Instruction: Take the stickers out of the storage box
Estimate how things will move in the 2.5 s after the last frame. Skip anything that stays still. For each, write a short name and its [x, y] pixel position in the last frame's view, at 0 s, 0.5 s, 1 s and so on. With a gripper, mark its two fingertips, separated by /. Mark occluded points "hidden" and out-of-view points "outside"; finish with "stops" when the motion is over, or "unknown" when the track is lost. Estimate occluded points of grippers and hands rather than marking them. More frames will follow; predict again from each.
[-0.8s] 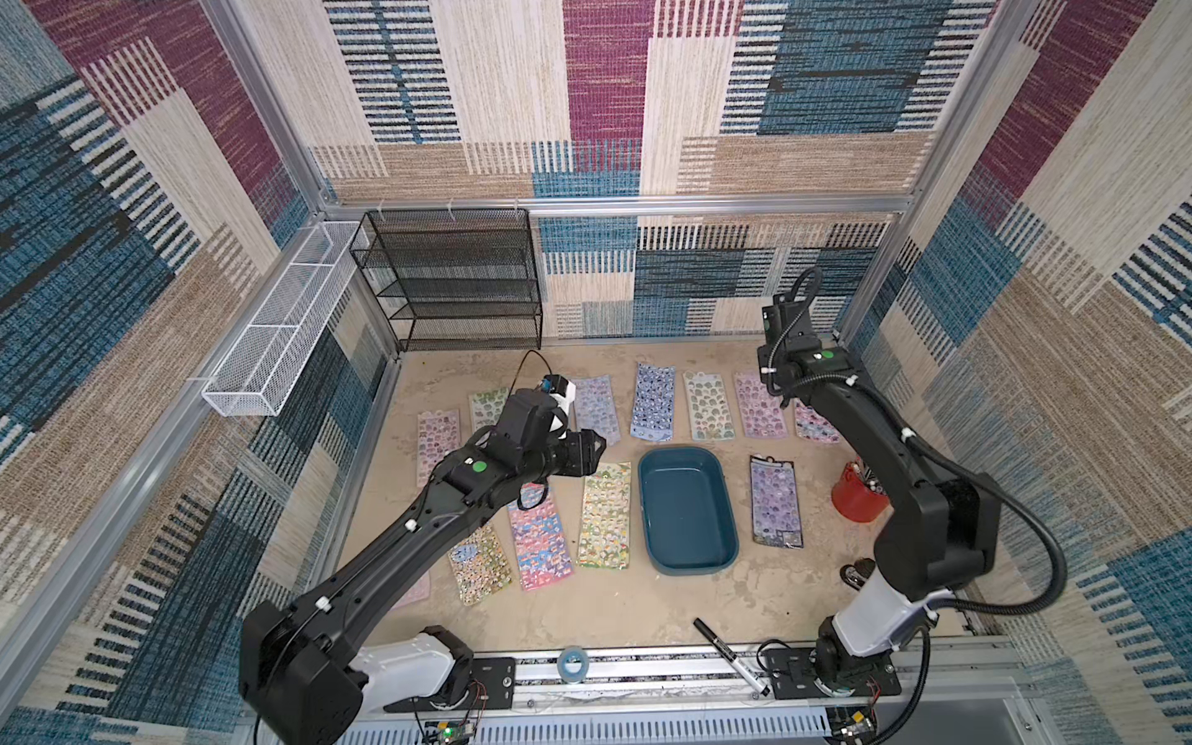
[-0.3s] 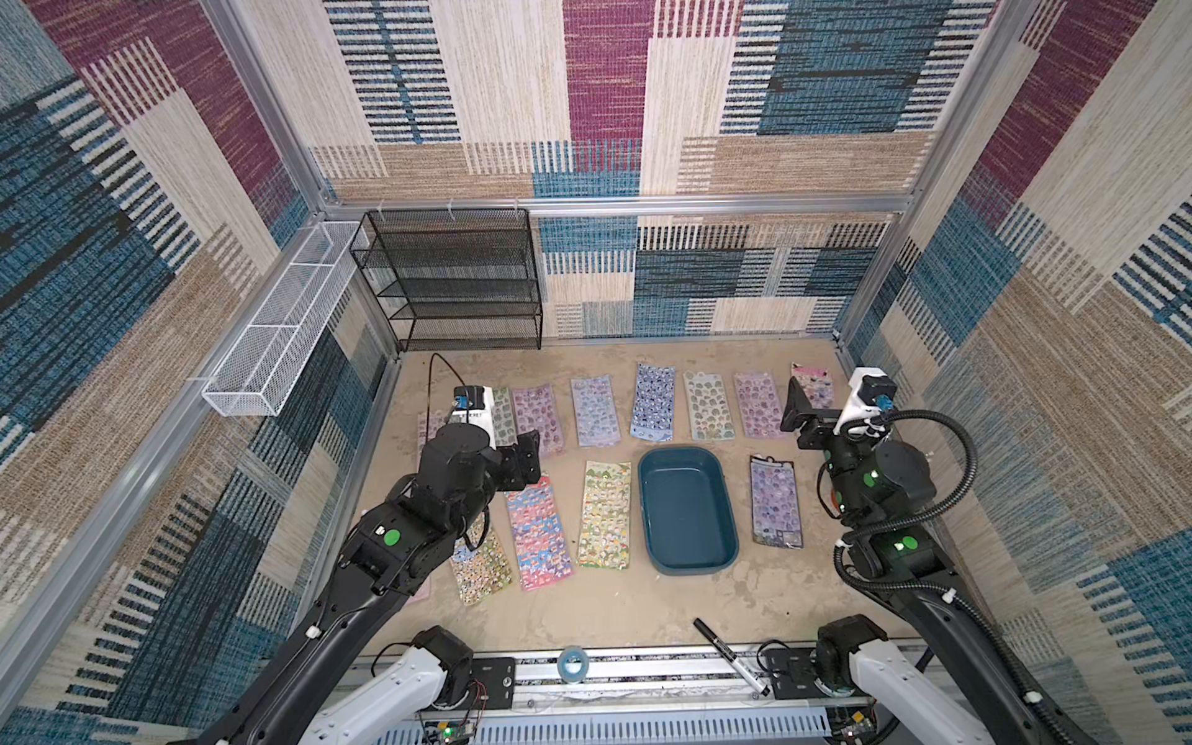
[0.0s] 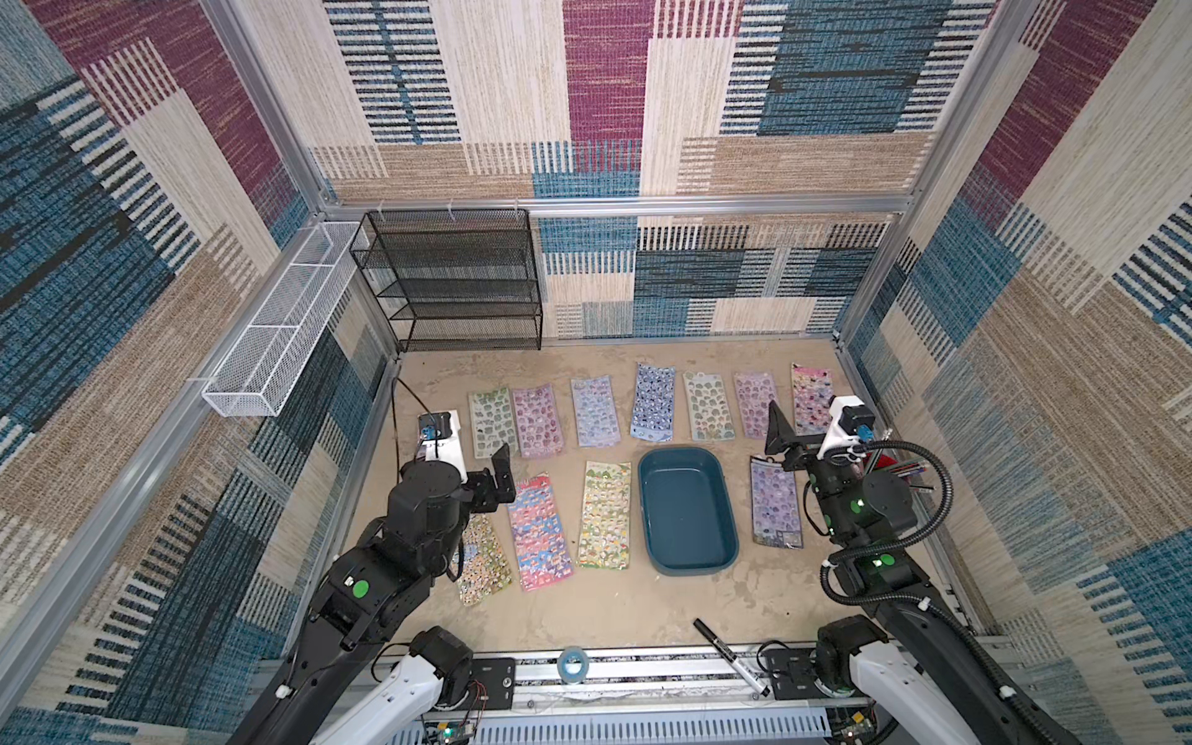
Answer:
robot's left gripper: [444, 452]/[505, 448] [459, 465]/[516, 475] [466, 457]/[517, 467] [464, 455]/[511, 460] [457, 464]/[502, 466] [455, 442]/[499, 443]
robot's right gripper: [774, 404]/[828, 402] [763, 442]/[813, 444] [759, 453]/[809, 455] [760, 430]/[809, 433] stops

